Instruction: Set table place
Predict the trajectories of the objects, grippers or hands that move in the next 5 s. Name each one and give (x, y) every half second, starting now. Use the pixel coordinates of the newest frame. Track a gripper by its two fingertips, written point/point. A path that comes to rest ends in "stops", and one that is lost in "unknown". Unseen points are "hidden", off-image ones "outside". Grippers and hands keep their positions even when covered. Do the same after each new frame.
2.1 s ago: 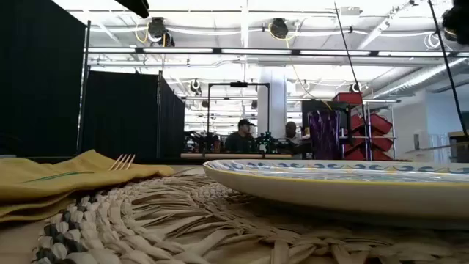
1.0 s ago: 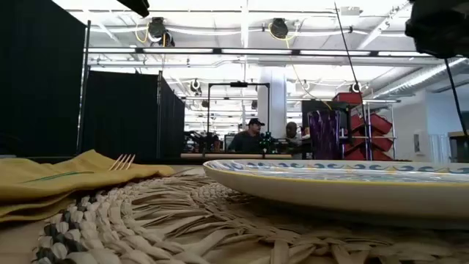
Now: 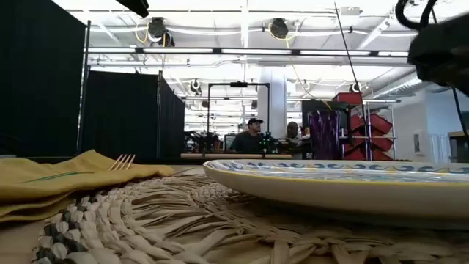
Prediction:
left gripper: (146, 17)/(149, 7) (145, 16)/(148, 7) (145, 16)/(148, 7) (145, 16)/(148, 7) (143, 15)/(145, 6) (141, 15)/(144, 5) (141, 15)/(144, 5) (143, 13)/(146, 4) (151, 10)/(154, 2) (166, 7)/(169, 3) outside
right gripper: outside outside outside outside outside outside outside outside outside (354, 34)/(351, 22) (345, 49)/(338, 44)

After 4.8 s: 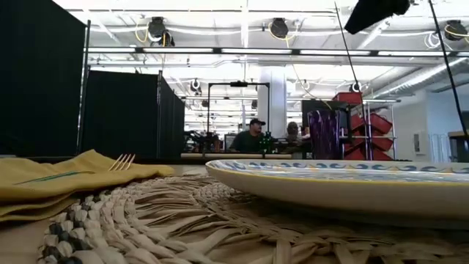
purple faceted cup: (325, 137) (325, 137) (325, 137) (325, 137) (328, 135) (346, 122) (363, 109) (377, 106) (385, 119) (389, 123) (392, 124)
left gripper: outside (179, 3)/(185, 1) (186, 30)/(192, 26) (187, 30)/(192, 26) (187, 31)/(192, 27) (187, 31)/(192, 27) (187, 32)/(192, 28) (189, 36)/(194, 31) (194, 44)/(198, 39) stops
right gripper: (353, 34)/(345, 29) (335, 73)/(327, 67) (333, 99)/(324, 95) (334, 115)/(327, 112) (337, 125)/(333, 124) (353, 115)/(352, 116) (369, 105)/(371, 107) (380, 103)/(384, 105) (386, 114)/(390, 114) (390, 121)/(394, 121) (387, 120)/(391, 122)

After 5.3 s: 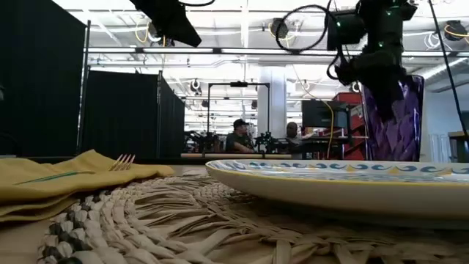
purple faceted cup: (393, 125) (393, 125) (393, 125) (393, 125) (393, 125) (393, 125) (393, 125) (393, 125) (393, 125) (400, 124) (407, 124)
left gripper: (196, 47)/(201, 41) (196, 47)/(201, 41) (193, 1)/(189, 0) (172, 6)/(170, 0) (151, 11)/(152, 1) (145, 23)/(146, 11) (142, 36)/(143, 25) (142, 43)/(142, 33) (143, 50)/(143, 40) (141, 56)/(142, 46) (140, 63)/(141, 52)
right gripper: (384, 120)/(388, 122) (378, 85)/(383, 81) (398, 9)/(405, 0) (394, 6)/(409, 0) (389, 3)/(413, 0) (378, 11)/(406, 0) (374, 20)/(398, 0) (375, 34)/(399, 11) (377, 49)/(403, 24) (386, 32)/(421, 12) (394, 15)/(440, 0)

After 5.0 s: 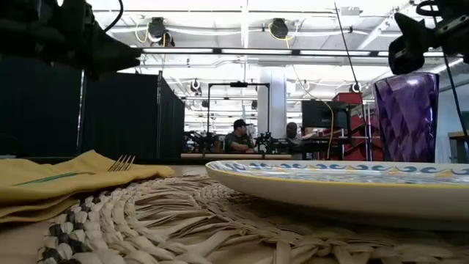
left gripper: (140, 63)/(141, 52) (140, 66)/(140, 56) (140, 66)/(140, 56) (140, 66)/(140, 55) (140, 65)/(140, 55) (140, 64)/(140, 54) (140, 64)/(140, 54) (140, 64)/(140, 54) (140, 63)/(140, 53) (139, 54)/(138, 44) (137, 46)/(135, 36)
right gripper: (394, 15)/(440, 0) (399, 29)/(432, 4) (431, 10)/(459, 1) (444, 2)/(468, 0) (443, 1)/(468, 0) (430, 9)/(456, 6) (377, 48)/(400, 31) (365, 57)/(379, 43) (363, 59)/(377, 46) (361, 62)/(373, 49) (361, 62)/(372, 49)

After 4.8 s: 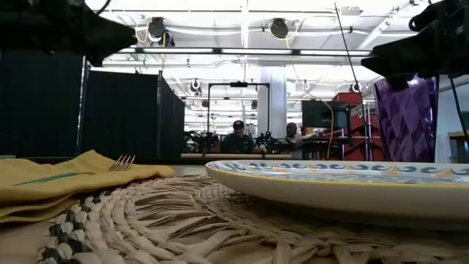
left gripper: (137, 41)/(135, 31) (137, 53)/(134, 44) (135, 72)/(135, 64) (135, 79)/(137, 71) stops

